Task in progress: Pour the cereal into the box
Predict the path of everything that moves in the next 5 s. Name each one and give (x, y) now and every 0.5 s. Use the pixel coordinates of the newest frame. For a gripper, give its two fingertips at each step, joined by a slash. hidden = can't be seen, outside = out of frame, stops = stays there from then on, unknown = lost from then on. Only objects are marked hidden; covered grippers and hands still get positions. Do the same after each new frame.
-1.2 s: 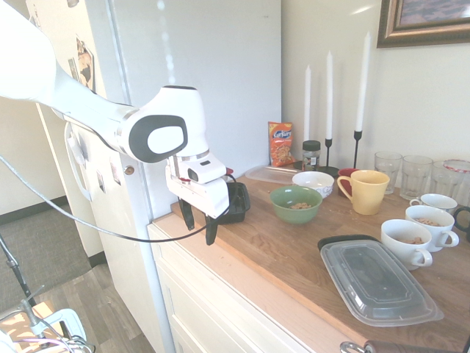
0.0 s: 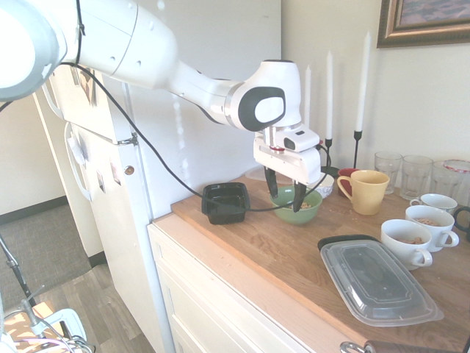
green bowl: (296, 204) (296, 204) (296, 204) (296, 205) (297, 205) (297, 204) (293, 191) (272, 176) (246, 177) (241, 175) (242, 168)
cereal: (300, 207) (300, 207) (300, 207) (300, 207) (301, 208) (301, 208) hidden hidden hidden (225, 204) (226, 205)
gripper: (298, 209)/(278, 197) (321, 212)/(300, 199) (326, 226)/(306, 212) (326, 228)/(307, 214) (318, 222)/(309, 216) (316, 217)/(313, 215) (317, 198)/(315, 197) (289, 165)/(287, 165) (259, 171)/(258, 172) (253, 159)/(251, 161) (251, 147)/(249, 149)

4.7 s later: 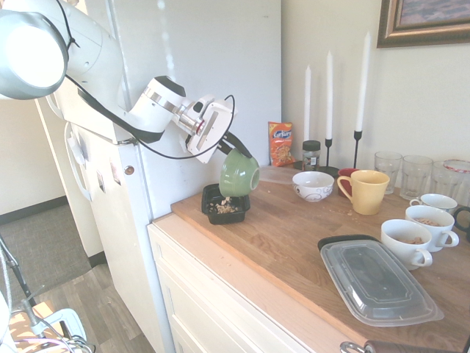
green bowl: (239, 173) (243, 165) (248, 160) (250, 154) (248, 155) (247, 148) (266, 163) (284, 174) (297, 193) (298, 204) (298, 206)
gripper: (250, 156)/(249, 158) (249, 145)/(248, 147) (251, 139)/(251, 141) (251, 131)/(251, 133) (249, 132)/(249, 134) (254, 126)/(253, 128) (285, 158)/(283, 158) (304, 179)/(302, 178) (311, 206)/(309, 204) (313, 221)/(312, 219) (312, 221)/(310, 219)

